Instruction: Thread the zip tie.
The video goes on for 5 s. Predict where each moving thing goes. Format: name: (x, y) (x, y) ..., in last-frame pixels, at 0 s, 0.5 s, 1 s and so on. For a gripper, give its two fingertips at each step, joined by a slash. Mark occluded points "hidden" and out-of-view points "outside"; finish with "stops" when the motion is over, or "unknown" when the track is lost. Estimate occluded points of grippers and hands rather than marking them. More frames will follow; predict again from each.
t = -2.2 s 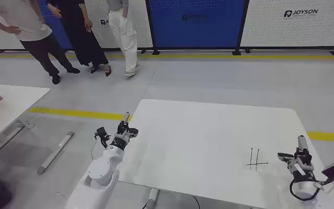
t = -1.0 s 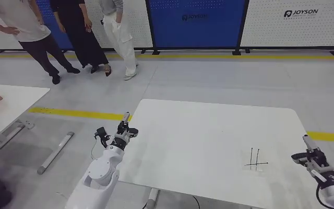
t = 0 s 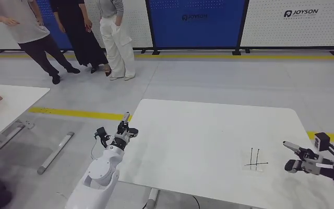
robot's right gripper: (285, 142)/(285, 166) (283, 142)/(284, 166) (270, 153)/(280, 171) (271, 151)/(280, 170) (270, 158)/(279, 168) (270, 160)/(280, 168) (264, 159)/(275, 169) (262, 160)/(268, 166) (263, 161)/(267, 166) stops

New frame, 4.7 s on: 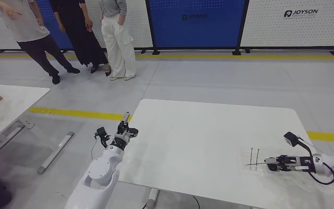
black zip tie: (257, 164) (257, 163) (258, 157) (253, 151) (239, 148) (233, 146) (229, 142) (220, 136) (210, 135) (204, 136) (201, 138)
robot's left gripper: (135, 128)/(128, 111) (135, 128)/(128, 111) (135, 128)/(128, 111) (135, 128)/(128, 111) (135, 128)/(128, 111) (149, 132)/(145, 115) (167, 143)/(172, 128) (185, 156)/(186, 140) (187, 156)/(187, 140) (199, 152)/(200, 138) (202, 148)/(203, 133)
robot's right gripper: (264, 161)/(268, 165) (266, 163)/(266, 163) (268, 155)/(268, 156) (270, 153)/(270, 153) (243, 146)/(243, 146) (243, 146)/(243, 146) (243, 146)/(243, 146) (225, 138)/(225, 138) (221, 138)/(221, 138) (212, 137)/(212, 137) (209, 140)/(209, 140)

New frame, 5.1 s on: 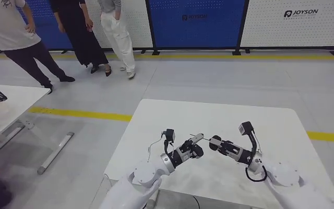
black zip tie: (201, 138) (201, 138) (201, 138) (198, 138) (195, 138) (191, 136) (185, 128) (182, 124) (182, 126) (181, 130) (181, 137)
robot's left gripper: (201, 148)/(203, 133) (202, 144)/(203, 129) (203, 138)/(203, 131) (204, 135)/(204, 135) (202, 135)/(202, 135) (194, 135)/(194, 135) (188, 122)/(188, 122) (185, 126)/(185, 126) (187, 133)/(187, 133) (182, 122)/(182, 122) (179, 133)/(179, 133)
robot's right gripper: (209, 140)/(209, 140) (209, 140)/(209, 140) (209, 140)/(209, 140) (209, 140)/(209, 140) (213, 137)/(212, 142) (229, 135)/(224, 144) stops

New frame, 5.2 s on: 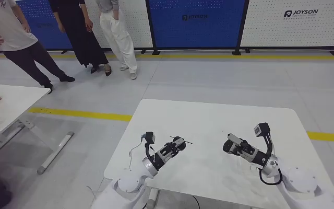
black zip tie: (181, 140) (186, 143) (192, 148) stops
robot's left gripper: (184, 137)/(184, 137) (190, 141)/(190, 141) (195, 146)/(195, 146) stops
robot's right gripper: (229, 135)/(224, 144) (229, 135)/(224, 144) (228, 136)/(224, 145) (235, 135)/(242, 145) (237, 132)/(248, 142) (245, 145)/(264, 150) (243, 150)/(270, 155) (242, 151)/(271, 156) (238, 154)/(264, 157) (237, 154)/(262, 158) (237, 153)/(261, 158)

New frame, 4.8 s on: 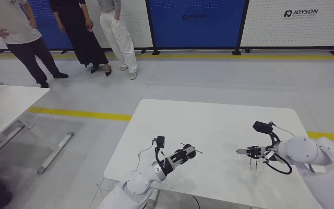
black zip tie: (257, 159) (257, 159) (257, 159) (256, 159) (254, 159) (253, 158) (252, 158) (251, 158) (255, 155) (258, 151) (257, 148)
robot's right gripper: (237, 152)/(263, 157) (240, 154)/(257, 159) (243, 155)/(259, 160) (244, 155)/(256, 158) (244, 154)/(256, 158) (246, 155)/(254, 158) (247, 155)/(252, 157) (249, 157)/(249, 157) (253, 154)/(254, 154) (257, 150)/(258, 150) (254, 139)/(254, 139)

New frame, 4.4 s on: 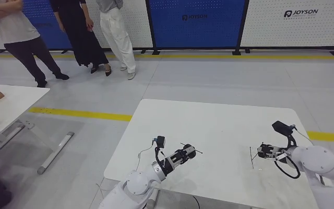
black zip tie: (192, 148) (192, 148) (192, 148) (192, 148) (192, 148) (192, 148) (191, 145) (190, 142) (190, 140) (196, 140) (197, 140)
black zip tie: (258, 152) (257, 149) (256, 145) (255, 143) (255, 143) (255, 143) (255, 142) (255, 142) (243, 143) (242, 143) (242, 140)
robot's left gripper: (195, 146)/(195, 146) (195, 146)/(195, 146) (195, 146)/(195, 146) (195, 146)/(195, 146) (195, 146)/(195, 146) (195, 146)/(195, 146) (194, 143)/(194, 143) (193, 140)/(194, 140) (193, 140)/(194, 139) (200, 137)/(201, 137) (200, 137)/(201, 137)
robot's right gripper: (258, 150)/(258, 150) (253, 141)/(253, 141) (256, 141)/(256, 141) (256, 141)/(256, 141) (256, 141)/(256, 141) (256, 141)/(256, 141) (256, 141)/(256, 141) (255, 140)/(255, 140) (242, 141)/(242, 141) (242, 141)/(242, 141) (243, 137)/(243, 137)

